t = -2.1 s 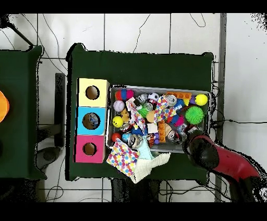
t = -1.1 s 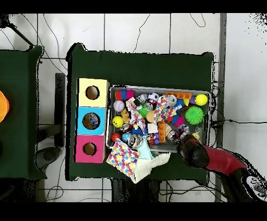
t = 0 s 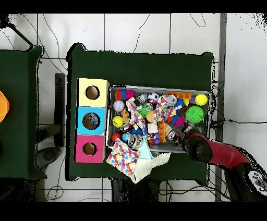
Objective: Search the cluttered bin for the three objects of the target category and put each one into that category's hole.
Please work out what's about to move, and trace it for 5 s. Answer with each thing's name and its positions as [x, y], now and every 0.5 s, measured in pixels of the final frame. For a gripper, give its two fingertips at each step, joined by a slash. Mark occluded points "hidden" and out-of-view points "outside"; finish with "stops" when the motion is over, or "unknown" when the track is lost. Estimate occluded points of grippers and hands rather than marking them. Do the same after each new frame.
crushed blue and silver can: [189, 126] [190, 125] [190, 125] [190, 125] [188, 127] [188, 128] [189, 128] [191, 126] [192, 123] [190, 121] [178, 118]
gripper: [189, 125]/[194, 129] [190, 124]/[194, 127] [190, 124]/[194, 127] [190, 124]/[195, 128] [189, 130]/[192, 133] [189, 134]/[191, 136] [188, 133]/[191, 135] [191, 130]/[194, 133] [192, 128]/[195, 131] [190, 126]/[193, 129] [178, 122]/[182, 124]

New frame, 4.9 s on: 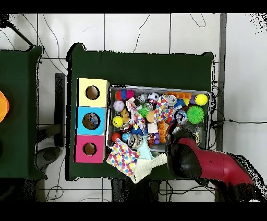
crushed blue and silver can: [181, 118] [166, 117] [155, 119] [151, 120] [141, 120] [132, 121] [127, 124] [121, 129] [118, 131] [125, 125] [127, 128]
gripper: [181, 123]/[185, 125] [166, 122]/[169, 124] [154, 123]/[158, 125] [153, 125]/[157, 127] [142, 124]/[146, 126] [132, 126]/[136, 128] [129, 130]/[133, 131] [123, 135]/[127, 136] [118, 138]/[121, 139] [125, 133]/[125, 133] [124, 131]/[124, 131]

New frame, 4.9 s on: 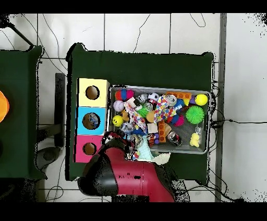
gripper: [125, 131]/[125, 131] [126, 131]/[126, 131] [140, 131]/[140, 131] [142, 131]/[142, 131] [138, 129]/[138, 129] [136, 128]/[136, 128] [129, 126]/[137, 130] [129, 127]/[137, 131] [131, 129]/[138, 133] [130, 130]/[137, 134] [128, 128]/[135, 132]

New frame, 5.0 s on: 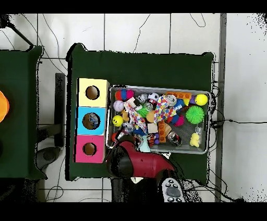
crushed blue and silver can: [127, 128] [127, 128] [127, 128] [129, 126] [130, 124] [130, 124] [130, 124] [131, 124] [132, 123] [132, 123] [131, 125]
crumpled polka-dot cloth: [135, 116] [135, 116] [135, 116] [136, 116] [136, 115] [136, 115] [136, 116] [136, 115] [137, 115] [138, 113] [138, 107]
gripper: [128, 128]/[135, 132] [125, 130]/[132, 134] [125, 129]/[132, 133] [127, 127]/[133, 130] [127, 125]/[134, 129] [127, 125]/[134, 128] [127, 125]/[134, 128] [127, 126]/[134, 130] [131, 128]/[131, 128] [132, 127]/[132, 127] [142, 121]/[142, 121]

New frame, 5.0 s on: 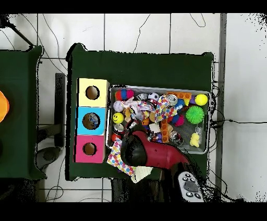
gripper: [143, 121]/[143, 121] [151, 115]/[151, 115] [147, 116]/[147, 116] [135, 119]/[136, 120] [133, 120]/[140, 124] [139, 121]/[146, 125] [139, 122]/[145, 126] [138, 119]/[145, 124] [137, 120]/[143, 125] [130, 125]/[137, 129] [128, 128]/[135, 132]

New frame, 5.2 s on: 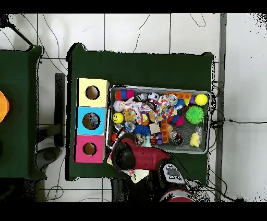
gripper: [127, 129]/[134, 133] [127, 128]/[133, 132] [125, 127]/[132, 131] [129, 125]/[135, 129] [128, 123]/[135, 127] [128, 123]/[135, 126] [129, 122]/[135, 125] [134, 121]/[135, 122] [135, 119]/[137, 120] [140, 118]/[142, 119] [141, 115]/[143, 116]

